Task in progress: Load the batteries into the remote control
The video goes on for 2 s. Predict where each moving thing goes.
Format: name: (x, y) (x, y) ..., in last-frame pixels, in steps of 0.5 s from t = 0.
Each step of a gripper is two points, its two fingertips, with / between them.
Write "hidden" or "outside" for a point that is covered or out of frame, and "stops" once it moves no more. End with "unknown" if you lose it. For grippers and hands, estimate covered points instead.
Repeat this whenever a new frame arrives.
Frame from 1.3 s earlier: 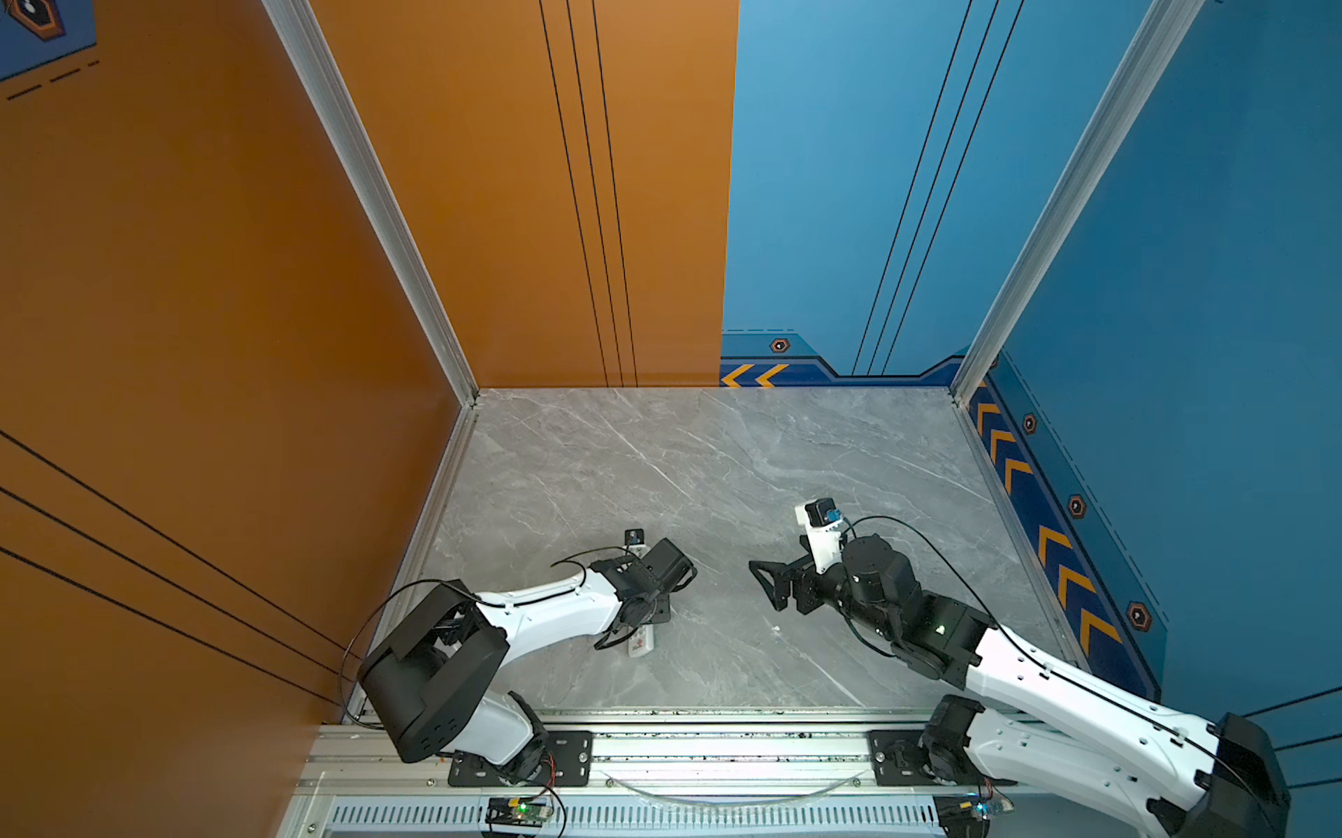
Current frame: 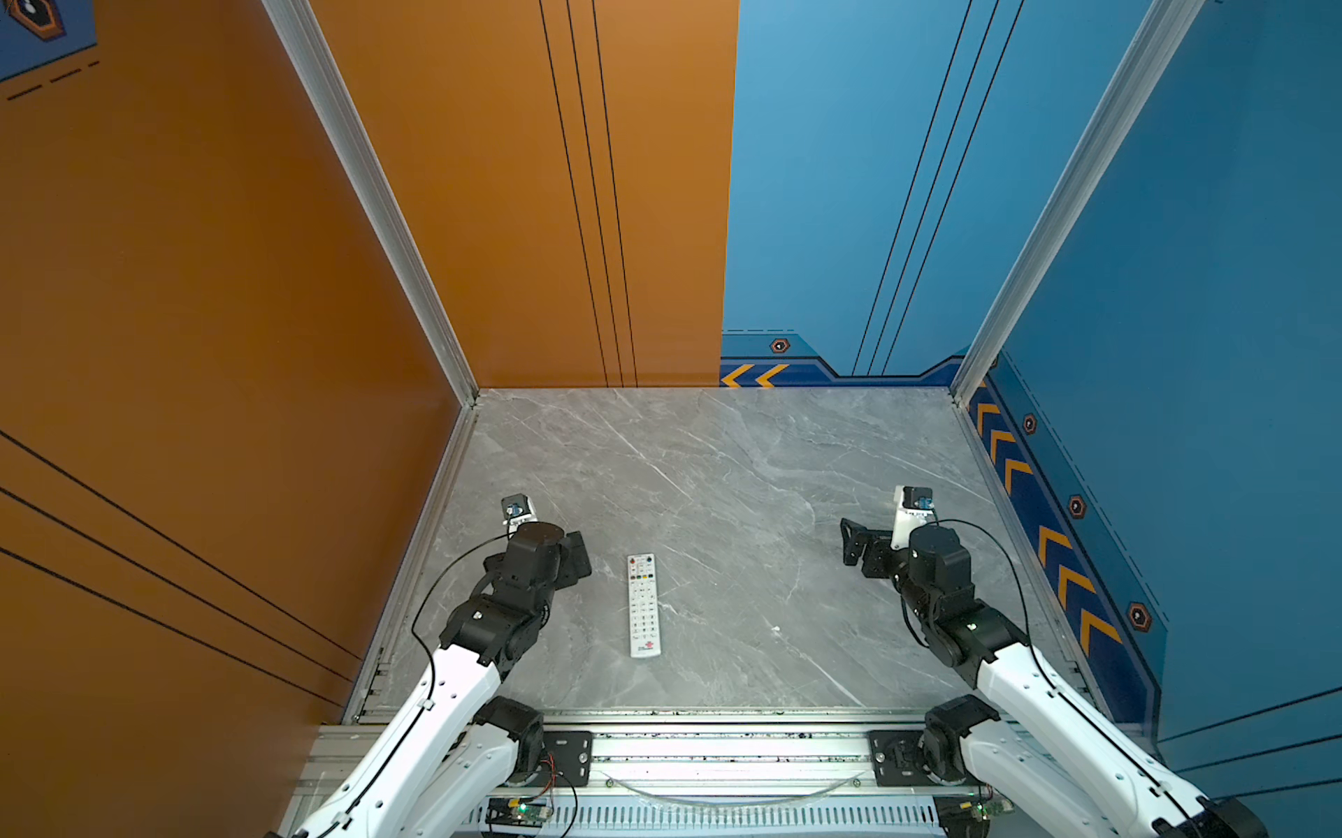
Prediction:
robot's left gripper: (516, 554)/(573, 538) (508, 522)/(566, 515) (512, 516)/(565, 510) stops
robot's right gripper: (846, 522)/(901, 525) (862, 507)/(918, 511) (860, 503)/(916, 503) (874, 505)/(928, 511) (878, 496)/(932, 505)

